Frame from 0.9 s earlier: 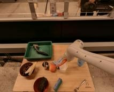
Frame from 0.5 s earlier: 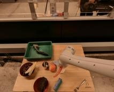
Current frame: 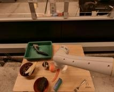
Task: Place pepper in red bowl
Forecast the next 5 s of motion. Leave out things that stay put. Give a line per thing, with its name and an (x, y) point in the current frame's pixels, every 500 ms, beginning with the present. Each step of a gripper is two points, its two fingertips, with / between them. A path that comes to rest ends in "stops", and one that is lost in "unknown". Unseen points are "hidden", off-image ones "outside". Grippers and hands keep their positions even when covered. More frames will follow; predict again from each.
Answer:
red chili pepper: (56, 75) (53, 77) (51, 79) (49, 82) (48, 84) (46, 81) (47, 80) (51, 80) (54, 81) (52, 82) (50, 84)
robot's right gripper: (58, 68)/(57, 68) (55, 70)/(54, 70) (53, 72)/(52, 72) (51, 74)/(50, 74) (49, 77)/(48, 77) (49, 74)/(46, 74) (53, 73)/(42, 72) (54, 73)/(41, 72) (54, 74)/(41, 73) (55, 73)/(41, 72) (54, 73)/(41, 72)

